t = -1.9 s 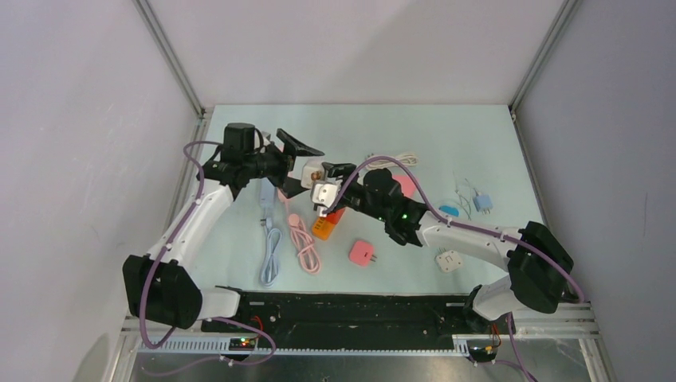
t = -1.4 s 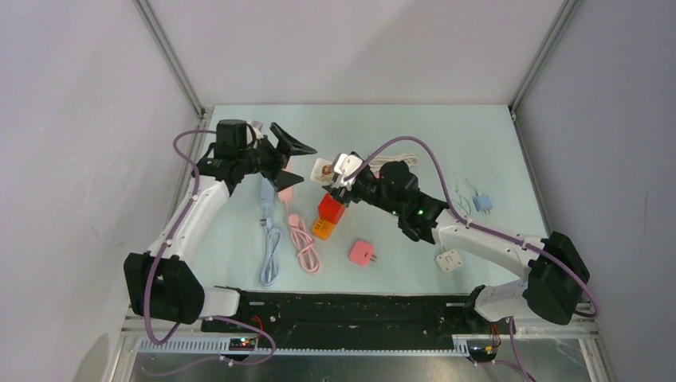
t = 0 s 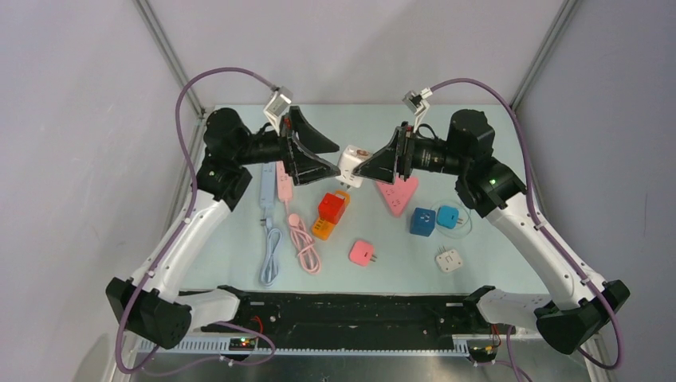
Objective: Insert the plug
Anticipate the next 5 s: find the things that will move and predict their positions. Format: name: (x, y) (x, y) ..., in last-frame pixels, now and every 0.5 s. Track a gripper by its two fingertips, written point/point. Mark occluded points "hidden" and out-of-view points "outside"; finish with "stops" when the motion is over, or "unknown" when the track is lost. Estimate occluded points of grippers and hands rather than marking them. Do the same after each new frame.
white cube adapter: (354, 166) (349, 165) (344, 165) (341, 172) (340, 179) (340, 181) (343, 183) (347, 186) (339, 190) (333, 196) (332, 198)
robot's left gripper: (340, 148)/(341, 169) (344, 161)/(340, 178) (343, 165)/(340, 175) (342, 172)/(338, 183) (342, 178)/(337, 189) (342, 178)/(338, 189) (342, 178)/(337, 188) (319, 157)/(321, 169) (297, 164)/(310, 168) (296, 190)/(308, 182) (300, 200)/(310, 193)
robot's right gripper: (355, 169)/(362, 162) (353, 166)/(358, 160) (345, 169)/(350, 162) (336, 173)/(344, 162) (330, 170)/(340, 157) (337, 178)/(342, 168) (336, 178)/(341, 168) (345, 184)/(353, 173) (330, 190)/(339, 175) (327, 199)/(335, 184) (328, 200)/(336, 185)

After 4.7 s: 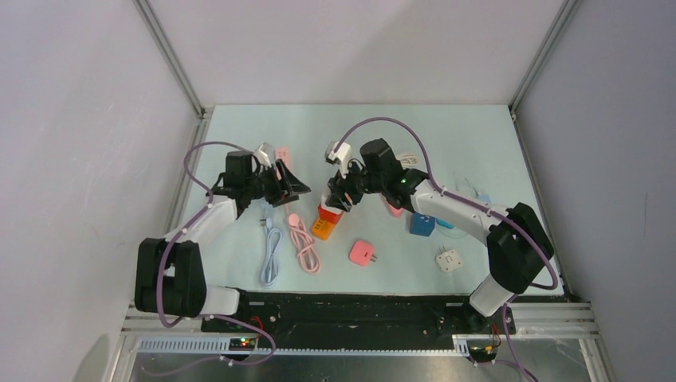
robot's left gripper: (298, 196)/(309, 189) (301, 201)/(310, 194) (302, 202)/(311, 195) (312, 211)/(319, 206) (314, 213)/(320, 209) (314, 213)/(321, 209) (315, 212)/(320, 209) (306, 195)/(312, 193) (308, 205)/(315, 202) (309, 207)/(316, 204) (311, 211)/(317, 208)

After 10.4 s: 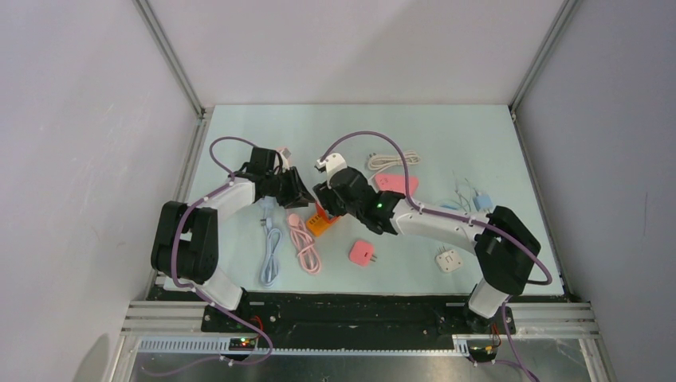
white cube adapter: (326, 197) (328, 197) (330, 195) (328, 195) (328, 195) (327, 195) (329, 195) (333, 188) (337, 181) (341, 174) (344, 165)
red cube adapter: (327, 208) (329, 208) (330, 208) (328, 208) (328, 208) (328, 208) (330, 208) (334, 201) (338, 194) (342, 187) (345, 177)
orange power strip: (328, 214) (329, 214) (330, 213) (330, 213) (330, 213) (330, 213) (331, 213) (335, 206) (339, 199) (342, 192) (346, 183)
robot's left gripper: (308, 204)/(314, 200) (302, 203)/(310, 198) (304, 201)/(311, 198) (309, 218)/(311, 217) (310, 221)/(314, 220) (306, 223)/(313, 219) (300, 230)/(311, 225) (309, 230)/(318, 225) (315, 220)/(323, 215) (318, 200)/(324, 195) (322, 192)/(328, 187)
robot's right gripper: (326, 207)/(341, 196) (323, 199)/(346, 185) (338, 175)/(362, 168) (359, 188)/(379, 186) (364, 193)/(383, 192) (366, 198)/(385, 198) (368, 201)/(387, 201) (372, 199)/(391, 200) (381, 190)/(398, 193) (379, 201)/(381, 201) (359, 190)/(359, 190)

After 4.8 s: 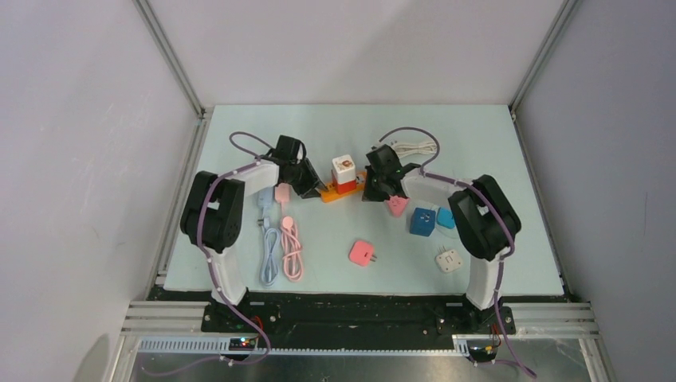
white cube adapter: (343, 169) (345, 157) (348, 149) stops
red cube adapter: (344, 181) (346, 170) (349, 162) stops
orange power strip: (344, 187) (348, 176) (349, 168) stops
long pink power strip: (283, 175) (283, 175) (283, 175) (283, 175) (283, 175) (284, 175) (287, 177) (293, 181) (298, 185) (302, 195) (308, 214)
robot's left gripper: (321, 194)/(327, 190) (324, 183)/(330, 179) (327, 172)/(334, 168) (302, 162)/(315, 156) (271, 177)/(288, 172) (276, 185)/(290, 181) (283, 186)/(293, 184) (295, 198)/(306, 198) (298, 203)/(309, 205) (293, 198)/(304, 201) (298, 223)/(307, 228)
robot's right gripper: (364, 198)/(365, 198) (358, 182)/(358, 182) (362, 170)/(362, 170) (374, 165)/(382, 167) (384, 171)/(398, 175) (388, 170)/(402, 175) (389, 170)/(403, 175) (391, 178)/(405, 183) (390, 181)/(404, 185) (390, 184)/(403, 186) (380, 204)/(382, 204)

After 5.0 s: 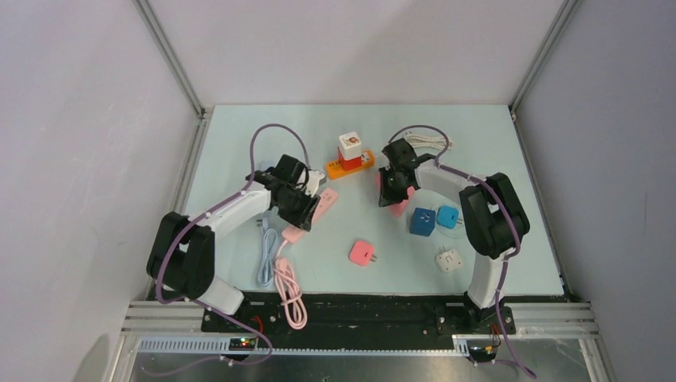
long pink power strip: (309, 215) (330, 213) stops
pink triangular power strip: (397, 190) (410, 182) stops
dark blue cube adapter: (422, 222) (422, 222) (422, 222) (422, 222) (421, 221) (405, 212) (372, 189) (358, 164) (355, 147) (354, 143) (354, 142)
robot's left gripper: (299, 223)/(309, 229) (319, 219)/(328, 225) (317, 200)/(340, 214) (310, 181)/(336, 192) (299, 184)/(326, 188) (305, 182)/(331, 187) (321, 177)/(343, 188) (331, 159)/(349, 154) (337, 148)/(344, 140) (342, 145)/(347, 140) (342, 143)/(348, 137)
robot's right gripper: (381, 204)/(383, 204) (402, 200)/(405, 200) (391, 188)/(412, 192) (408, 199)/(433, 206) (409, 214)/(436, 222) (399, 211)/(417, 217) (367, 186)/(378, 192) (357, 160)/(364, 165) (357, 144)/(359, 149) (356, 138)/(356, 146) (356, 137)/(356, 146)

